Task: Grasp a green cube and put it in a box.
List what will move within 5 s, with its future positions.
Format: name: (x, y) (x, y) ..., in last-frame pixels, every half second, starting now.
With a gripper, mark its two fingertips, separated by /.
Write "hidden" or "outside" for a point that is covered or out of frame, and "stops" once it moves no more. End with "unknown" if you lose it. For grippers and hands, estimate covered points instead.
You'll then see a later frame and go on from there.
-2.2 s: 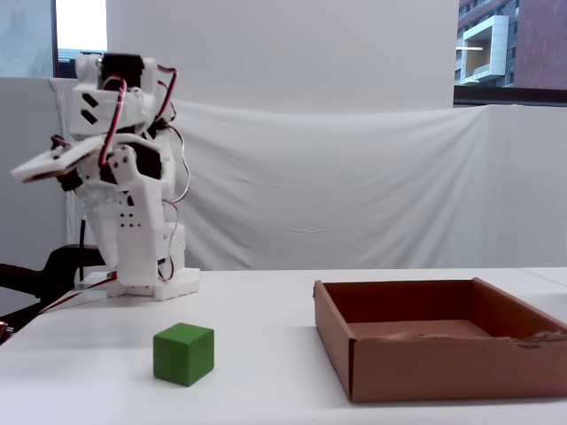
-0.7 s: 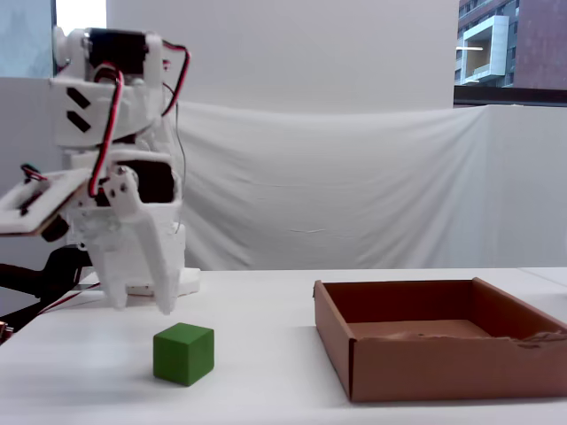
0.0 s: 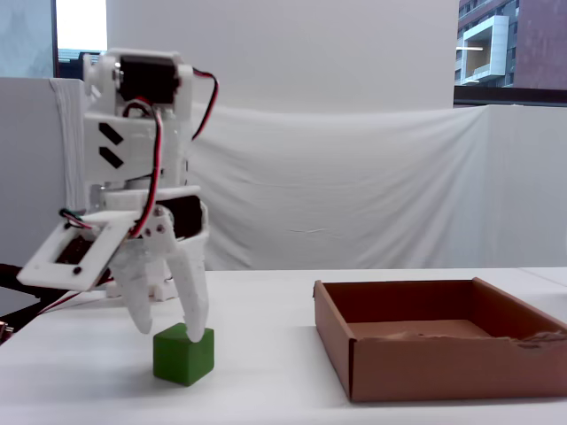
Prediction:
green cube: (183, 354) (182, 354) (182, 354) (182, 354) (180, 353) (185, 347) (198, 323) (214, 296) (254, 258) (309, 239) (350, 245)
white robot gripper: (145, 331)/(196, 340) (148, 344)/(201, 355) (157, 344)/(212, 358) (157, 344)/(207, 358) (159, 342)/(206, 355) (164, 335)/(211, 349) (175, 314)/(222, 323) (189, 290)/(237, 294) (227, 253)/(279, 253) (283, 235)/(335, 231) (329, 245)/(374, 234)

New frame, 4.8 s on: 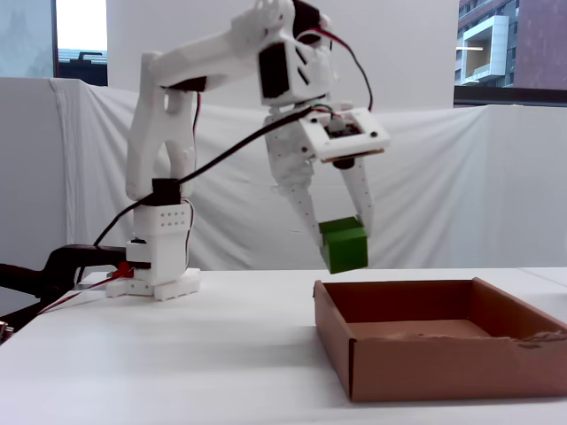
green cube: (343, 245) (357, 251) (355, 283) (356, 297) (358, 312) (359, 321) stops
white robot gripper: (321, 245)/(368, 236) (336, 252)/(379, 241) (333, 282)/(377, 276) (335, 291)/(379, 287) (337, 300)/(381, 297) (336, 300)/(381, 298) (327, 281)/(375, 277) (294, 245)/(346, 238) (214, 233)/(261, 227) (158, 255)/(187, 253) (102, 277)/(114, 280)

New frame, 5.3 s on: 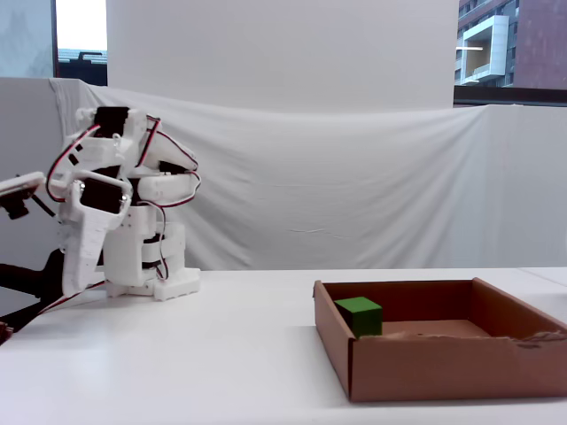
white robot gripper: (68, 290)/(70, 296) (59, 294)/(60, 299) (57, 296)/(58, 301) (60, 297)/(61, 303) (63, 299)/(64, 304) stops

